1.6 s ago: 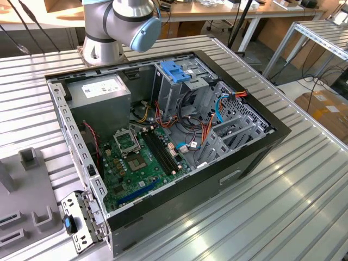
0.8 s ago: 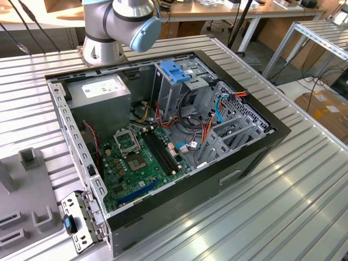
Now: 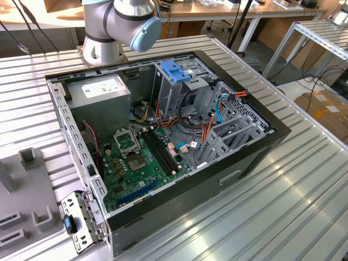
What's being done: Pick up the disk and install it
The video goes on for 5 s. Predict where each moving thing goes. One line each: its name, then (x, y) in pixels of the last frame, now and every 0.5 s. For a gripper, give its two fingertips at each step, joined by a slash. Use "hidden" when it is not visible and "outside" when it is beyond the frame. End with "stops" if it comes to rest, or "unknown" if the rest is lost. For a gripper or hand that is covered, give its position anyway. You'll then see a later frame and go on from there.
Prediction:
hard disk in blue caddy: hidden hidden hidden hidden (0, 41) (0, 39) (0, 36) (5, 35) (11, 34) (16, 37) (22, 40)

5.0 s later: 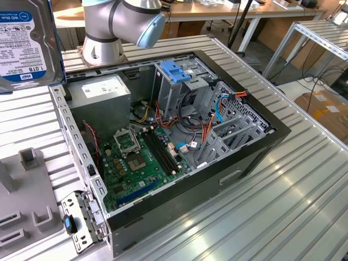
hard disk in blue caddy: (22, 40) (31, 42) (46, 43) (61, 42) (74, 43) (88, 43) (102, 44) (117, 43) (133, 42) (151, 41) (157, 41)
gripper: outside outside (14, 18)/(17, 28) (34, 18)/(38, 28) (55, 18)/(60, 27) (70, 20)/(75, 29) (83, 22)/(89, 32) (101, 23)/(107, 32) (115, 23)/(122, 31) (135, 22)/(142, 30) (144, 22)/(152, 30)

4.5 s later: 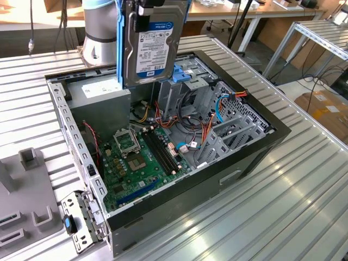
hard disk in blue caddy: (151, 41) (157, 41) (160, 41) (160, 41) (161, 41) (164, 45) (168, 48) (174, 53) (180, 57) (185, 61) (200, 62)
gripper: (135, 22)/(142, 30) (144, 22)/(152, 30) (144, 22)/(152, 30) (144, 22)/(152, 30) (145, 23)/(153, 31) (148, 26)/(156, 35) (152, 30)/(161, 39) (158, 36)/(167, 45) (162, 41)/(171, 51) (170, 44)/(180, 54) (187, 44)/(197, 53)

